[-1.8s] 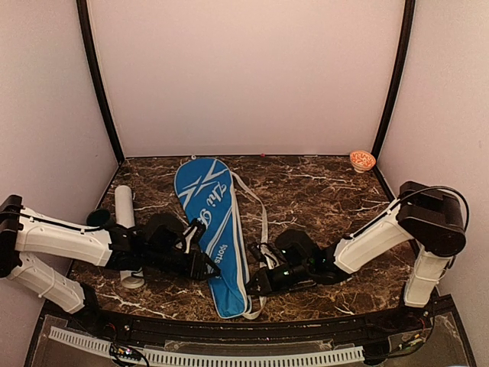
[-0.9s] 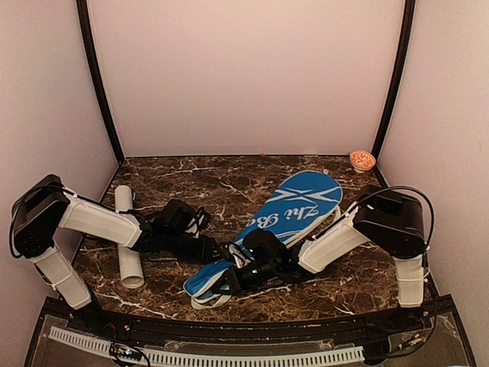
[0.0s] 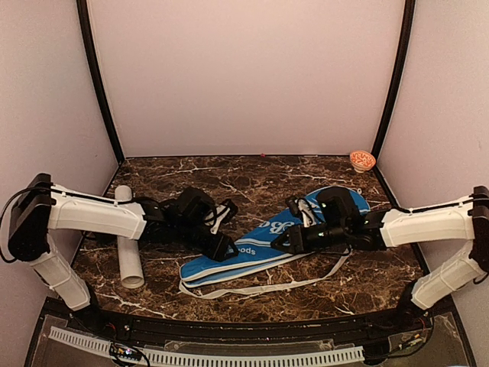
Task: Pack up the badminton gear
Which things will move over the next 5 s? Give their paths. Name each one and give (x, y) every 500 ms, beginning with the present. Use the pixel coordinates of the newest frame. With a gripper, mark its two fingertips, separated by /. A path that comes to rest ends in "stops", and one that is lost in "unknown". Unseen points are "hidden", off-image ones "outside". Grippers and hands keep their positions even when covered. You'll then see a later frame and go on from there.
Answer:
blue badminton racket bag: (289, 233) (289, 233) (289, 233) (288, 232) (288, 231) (287, 231) (285, 230) (278, 229) (270, 225) stops
robot's left gripper: (227, 248)/(237, 253) (234, 256)/(243, 261) (233, 254)/(242, 259) (230, 252)/(240, 257) (229, 251)/(239, 255) (229, 251)/(239, 255) (229, 251)/(238, 254) (230, 252)/(239, 255) (207, 237)/(220, 242) (171, 274)/(187, 272) (177, 287)/(190, 283)
robot's right gripper: (272, 245)/(278, 245) (315, 243)/(323, 244) (335, 242)/(346, 245) (352, 236)/(367, 242) (354, 235)/(363, 238) (354, 235)/(358, 235) (348, 235)/(349, 235) (318, 244)/(318, 244) (309, 229)/(310, 229) (307, 229)/(308, 229) (303, 232)/(304, 231)

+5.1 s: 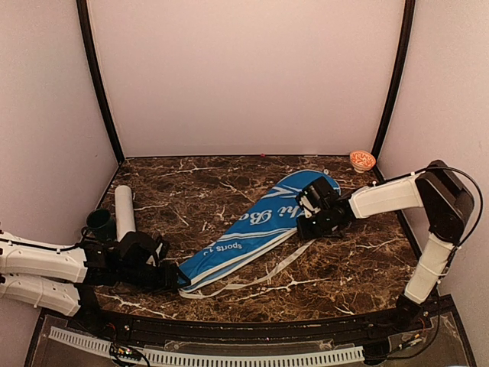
blue badminton racket bag: (268, 225) (271, 219) (281, 218) (288, 222) (291, 225) (291, 227) (290, 230) (281, 218) (280, 212) (281, 215) (281, 218)
robot's left gripper: (178, 287)/(190, 283) (186, 284)/(196, 280) (194, 281)/(207, 278) (203, 269)/(218, 288) (232, 292)/(231, 322) (244, 291)/(242, 316) (244, 302)/(241, 322) (259, 292)/(260, 308) (261, 282)/(264, 298) (257, 284)/(261, 307) (249, 266)/(260, 299)
robot's right gripper: (299, 235)/(300, 234) (246, 255)/(247, 255) (248, 265)/(248, 265) (280, 275)/(280, 275) (286, 279)/(286, 279) (281, 287)/(282, 286) (280, 289)/(280, 289) (277, 294)/(278, 294) (271, 306)/(272, 306) (265, 299)/(274, 295) (300, 242)/(314, 245)

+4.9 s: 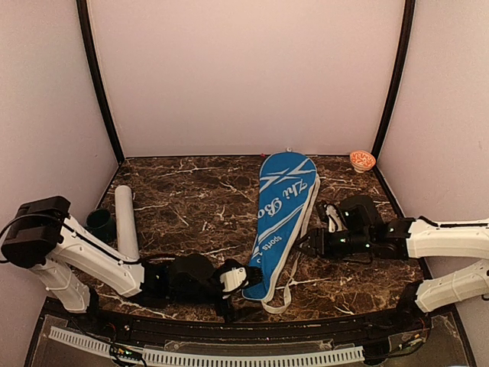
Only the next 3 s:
blue badminton racket bag: (281, 218) (281, 218) (271, 220) (224, 229) (198, 229) stops
robot's left gripper: (252, 272)/(261, 307) (222, 233)/(244, 252) (203, 224)/(226, 235) (172, 212)/(194, 212) (170, 219)/(193, 218) (173, 205)/(197, 202) (156, 185)/(180, 181)
robot's right gripper: (295, 246)/(308, 248) (305, 224)/(320, 228) (290, 219)/(294, 220) (233, 227)/(234, 227) (214, 223)/(215, 223) (231, 190)/(247, 190) (299, 165)/(324, 165)

